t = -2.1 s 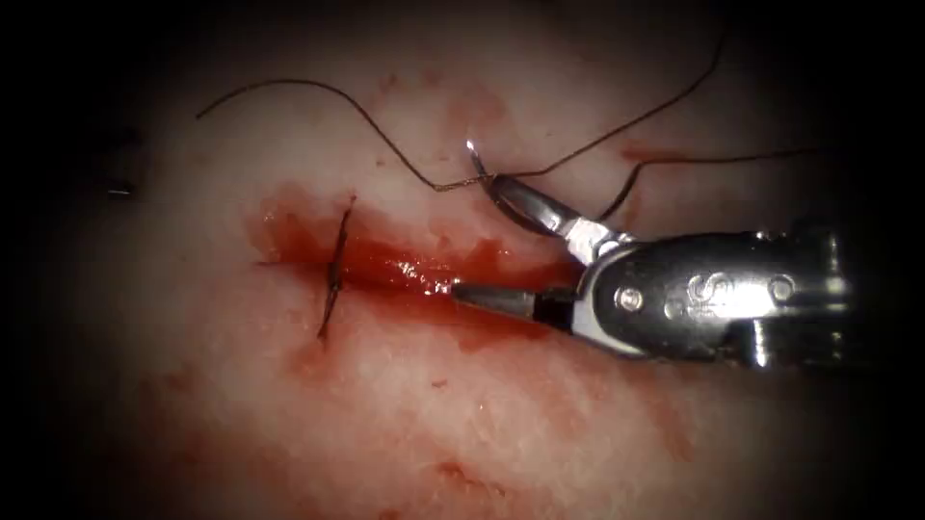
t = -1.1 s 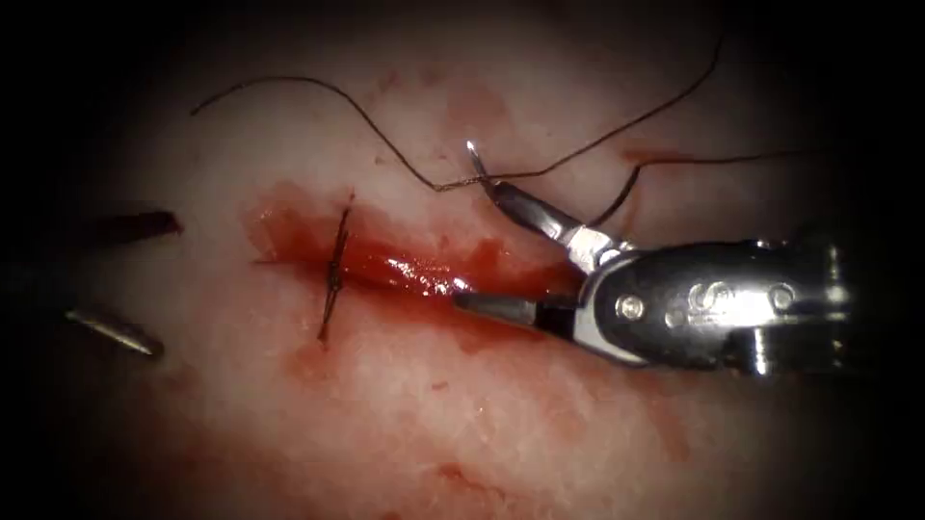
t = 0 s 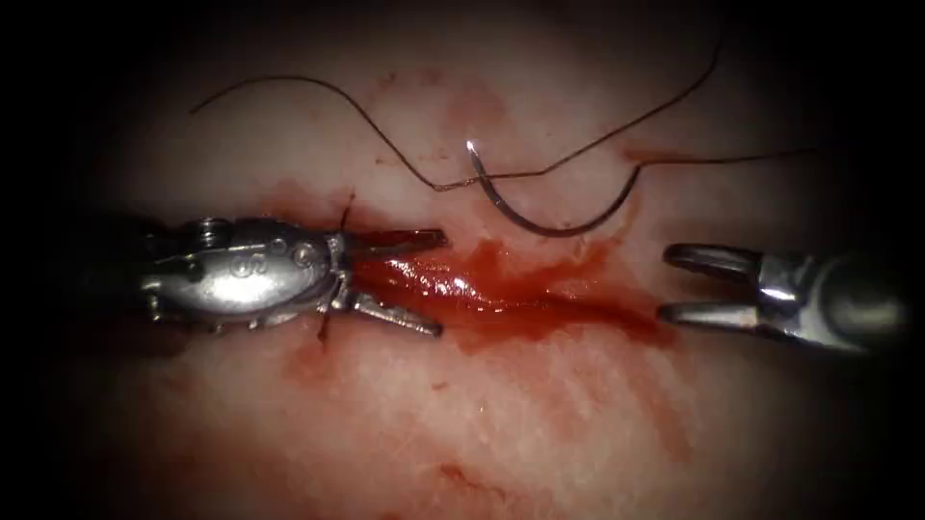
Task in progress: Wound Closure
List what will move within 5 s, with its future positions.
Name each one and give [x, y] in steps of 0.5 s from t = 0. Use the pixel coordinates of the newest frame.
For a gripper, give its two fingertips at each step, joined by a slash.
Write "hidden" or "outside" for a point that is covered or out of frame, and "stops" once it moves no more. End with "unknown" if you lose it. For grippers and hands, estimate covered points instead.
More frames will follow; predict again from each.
curved suture needle: [549, 211] [549, 211] [549, 211] [553, 211] [569, 209] [586, 207] [582, 211] [564, 218] [556, 225] [554, 233] [555, 239]
dark suture thread: [541, 147] [541, 147] [541, 147] [541, 148] [541, 150] [542, 152] [531, 163] [513, 181] [506, 192] [506, 199] [506, 206]
left gripper: [444, 237]/[441, 331] [461, 224]/[460, 310] [479, 211]/[480, 290] [497, 201]/[500, 270] [517, 205]/[520, 254] [537, 208]/[540, 238] [531, 217]/[534, 241] [507, 230]/[511, 258] [497, 240]/[500, 270] [496, 248]/[498, 279] [498, 255]/[499, 287]
right gripper: [665, 254]/[658, 312] [661, 251]/[648, 325] [658, 247]/[638, 339] [655, 244]/[631, 350] [656, 245]/[632, 350] [657, 247]/[634, 350] [647, 248]/[621, 336] [630, 250]/[597, 314] [621, 239]/[588, 285] [618, 219]/[587, 251] [606, 203]/[583, 223]

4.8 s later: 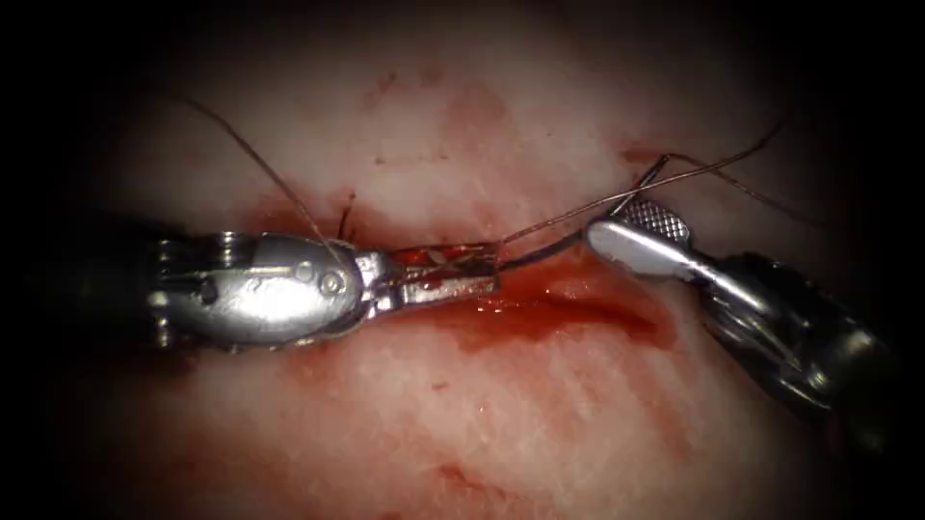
curved suture needle: [554, 237] [557, 242] [560, 246] [559, 254] [549, 265] [530, 265] [512, 266] [489, 259] [476, 248] [464, 225] [447, 182]
dark suture thread: [506, 204] [506, 209] [506, 213] [506, 221] [509, 231] [517, 230] [524, 229] [523, 227] [572, 251] [607, 283] [607, 283]
left gripper: [496, 253]/[497, 285] [500, 259]/[502, 290] [504, 263]/[506, 294] [505, 270]/[506, 301] [483, 271]/[483, 307] [434, 254]/[431, 303] [385, 238]/[378, 298] [357, 210]/[349, 271] [353, 199]/[348, 258] [356, 220]/[353, 275] [403, 323]/[397, 363]
right gripper: [616, 207]/[587, 231] [591, 198]/[577, 211] [566, 195]/[560, 203] [549, 206]/[543, 216] [542, 209]/[536, 222] [529, 189]/[521, 210] [516, 170]/[506, 198] [482, 157]/[472, 192] [463, 149]/[454, 185] [452, 126]/[444, 163] [421, 94]/[417, 131]

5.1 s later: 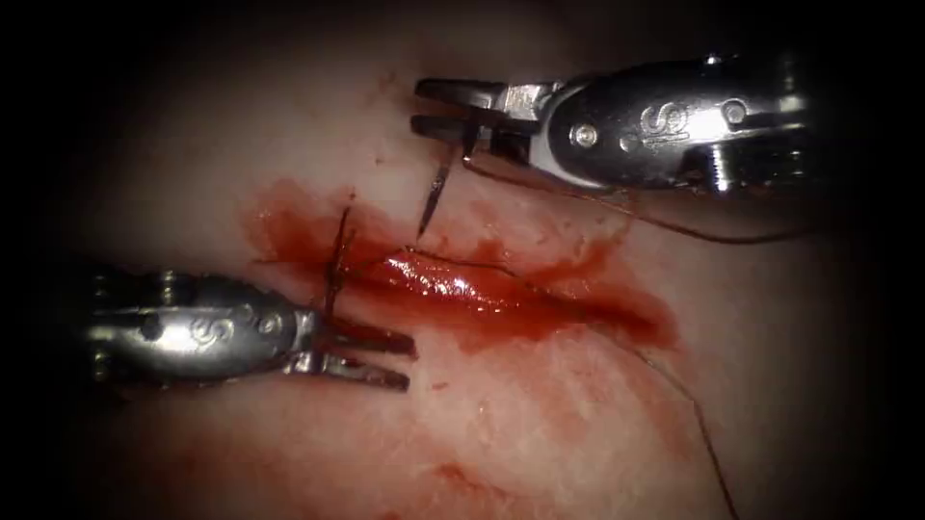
curved suture needle: [444, 173] [441, 160] [425, 165] [429, 169] [416, 196] [402, 233] [401, 257] [404, 275] [412, 280] [421, 228] [428, 187]
dark suture thread: [607, 282] [607, 286] [598, 293] [594, 298] [586, 323] [579, 348] [578, 359] [578, 366] [578, 367] [581, 334] [583, 302]
left gripper: [415, 347]/[408, 384] [437, 358]/[432, 391] [438, 351]/[434, 383] [435, 348]/[431, 380] [429, 342]/[425, 374] [422, 332]/[418, 363] [419, 325]/[415, 356] [418, 322]/[415, 353] stops
right gripper: [415, 88]/[410, 124] [403, 84]/[399, 118] [384, 95]/[382, 129] [390, 98]/[387, 132] [375, 128]/[374, 161] [360, 166]/[359, 197] [359, 192]/[358, 223] [361, 216]/[363, 246] [370, 222]/[371, 252] [376, 175]/[376, 207] [390, 136]/[388, 168]

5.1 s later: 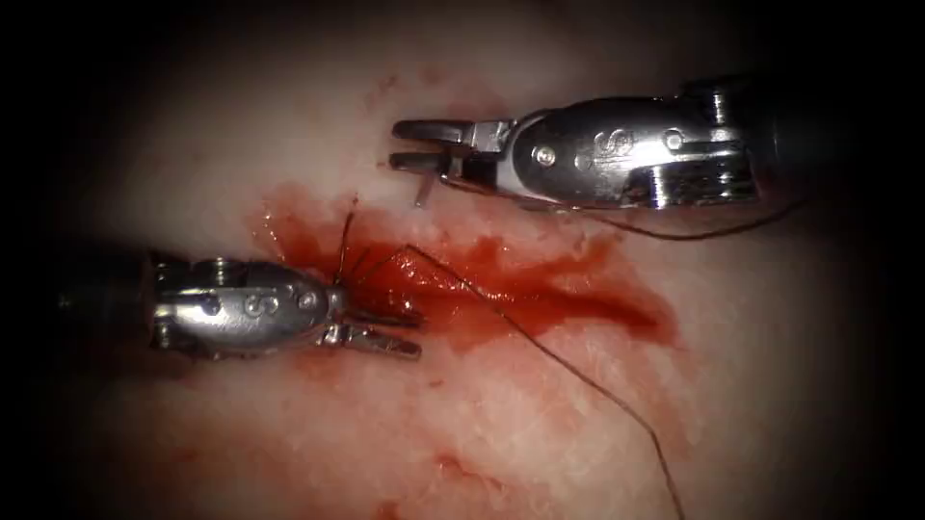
curved suture needle: [429, 179] [418, 162] [410, 147] [406, 152] [402, 157] [399, 188] [397, 219] [397, 238] [405, 231] [408, 231] [402, 277]
dark suture thread: [584, 296] [578, 282] [578, 267] [571, 259] [564, 250] [562, 252] [561, 254] [562, 240] [564, 201] [564, 188] [542, 188]
left gripper: [422, 322]/[421, 351] [421, 322]/[419, 351] [419, 322]/[418, 352] [416, 323]/[414, 353] [413, 324]/[410, 354] [412, 324]/[409, 354] [410, 325]/[407, 354] [409, 325]/[406, 353] [409, 325]/[406, 352] [406, 324]/[405, 351] [396, 319]/[392, 347]
right gripper: [393, 129]/[390, 160] [377, 103]/[373, 130] [369, 72]/[366, 98] [361, 92]/[357, 114] [353, 111]/[348, 130] [349, 141]/[345, 160] [345, 171]/[341, 190] [353, 171]/[344, 199] [377, 127]/[354, 178] [370, 137]/[366, 156] [360, 179]/[356, 199]

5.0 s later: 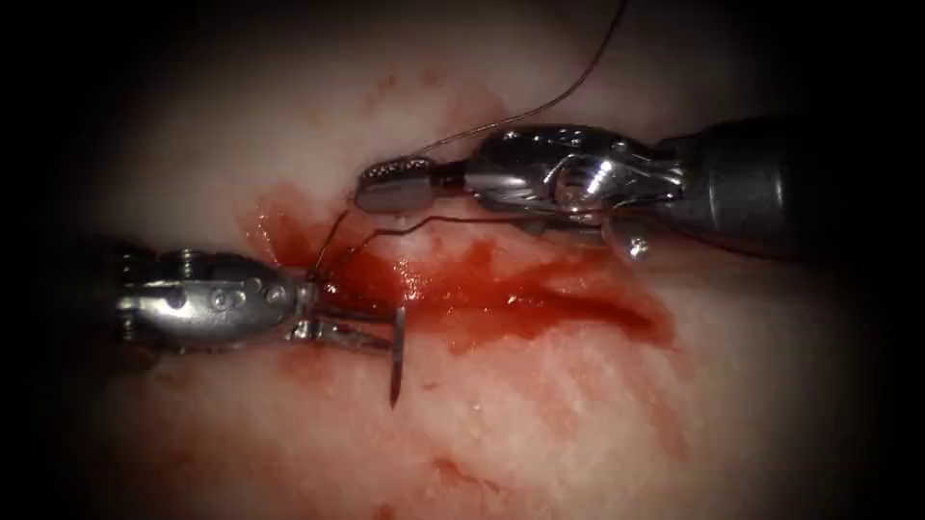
curved suture needle: [402, 277] [407, 265] [410, 291] [415, 365] [431, 322] [445, 271] [458, 215] [460, 225] [470, 257] [474, 267] [480, 273]
dark suture thread: [542, 188] [512, 173] [486, 173] [406, 170] [396, 152] [392, 138] [393, 127] [394, 128] [395, 136] stops
left gripper: [396, 319]/[392, 347] [415, 298]/[405, 376] [446, 323]/[439, 383] [459, 384]/[458, 416] [480, 354]/[478, 388] [497, 310]/[495, 345] [512, 256]/[510, 290] [510, 275]/[507, 309] [518, 317]/[514, 347] [523, 332]/[519, 361] [529, 345]/[522, 375]
right gripper: [360, 179]/[356, 199] [481, 145]/[469, 200] [475, 157]/[461, 213] [502, 199]/[492, 259] [504, 299]/[501, 371] [515, 322]/[516, 395] [532, 293]/[534, 361] [548, 243]/[558, 293] [516, 209]/[527, 248] [483, 211]/[490, 246] [454, 229]/[462, 250]

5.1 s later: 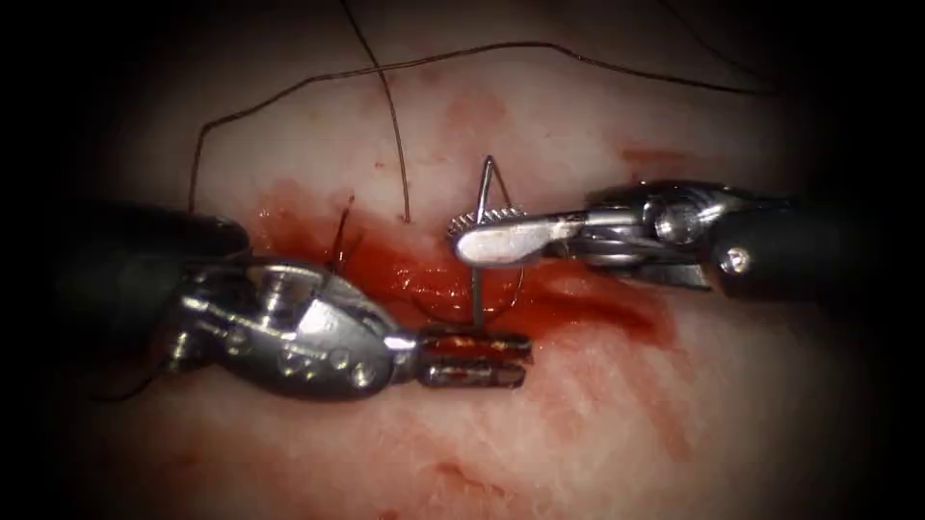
curved suture needle: [481, 274] [478, 279] [470, 267] [465, 259] [458, 253] [455, 250] [450, 249] [441, 219] [434, 198] [428, 216] [422, 247]
left gripper: [530, 348]/[523, 378] [528, 355]/[520, 386] [487, 326]/[446, 464] [399, 294]/[384, 385] [358, 280]/[356, 293] [383, 292]/[380, 302] [401, 288]/[398, 298] [403, 282]/[400, 293] [405, 302]/[402, 314] [398, 324]/[395, 337] [384, 339]/[381, 352]
right gripper: [448, 233]/[457, 250] [442, 246]/[442, 254] [437, 209]/[440, 223] [441, 181]/[441, 201] [438, 167]/[437, 188] [436, 162]/[433, 185] [432, 159]/[430, 183] [427, 129]/[423, 152] [420, 107]/[414, 128] [411, 124]/[405, 145] [403, 156]/[396, 177]

